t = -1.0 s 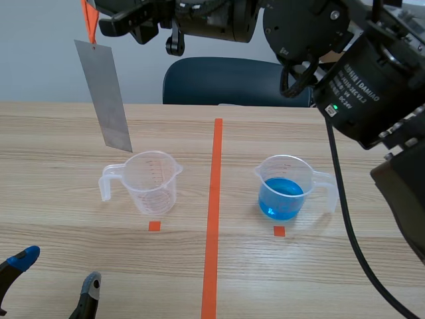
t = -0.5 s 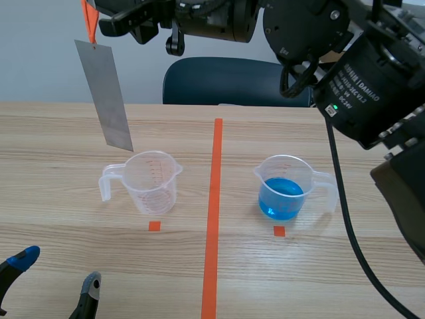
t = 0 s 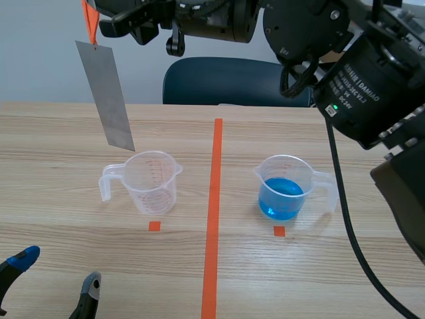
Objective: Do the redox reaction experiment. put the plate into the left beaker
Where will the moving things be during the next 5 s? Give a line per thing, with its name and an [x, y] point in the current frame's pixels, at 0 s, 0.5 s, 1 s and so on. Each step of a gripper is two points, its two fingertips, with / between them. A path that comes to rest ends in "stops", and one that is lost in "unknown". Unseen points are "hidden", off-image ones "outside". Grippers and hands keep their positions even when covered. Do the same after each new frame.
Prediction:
metal plate with orange loop: [108, 96] [110, 100] [117, 106] [123, 112] [131, 121] [140, 135] [148, 147] [144, 152] [148, 154] [153, 155] [157, 157]
robot's right gripper: outside outside [101, 9]/[102, 9] [106, 23]/[107, 22] [122, 39]/[124, 39] [128, 58]/[130, 58] [137, 80]/[138, 79] [132, 86]/[133, 85] [139, 99]/[140, 98] [142, 100]/[143, 100] [114, 97]/[166, 72]

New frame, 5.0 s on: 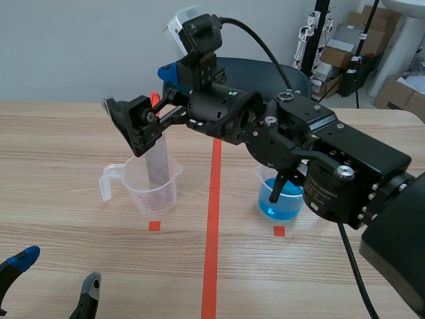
metal plate with orange loop: [157, 157] [160, 157] [163, 157] stops
robot's right gripper: [114, 97]/[166, 72] [122, 75]/[178, 55] [122, 75]/[178, 55] [123, 80]/[178, 60] stops

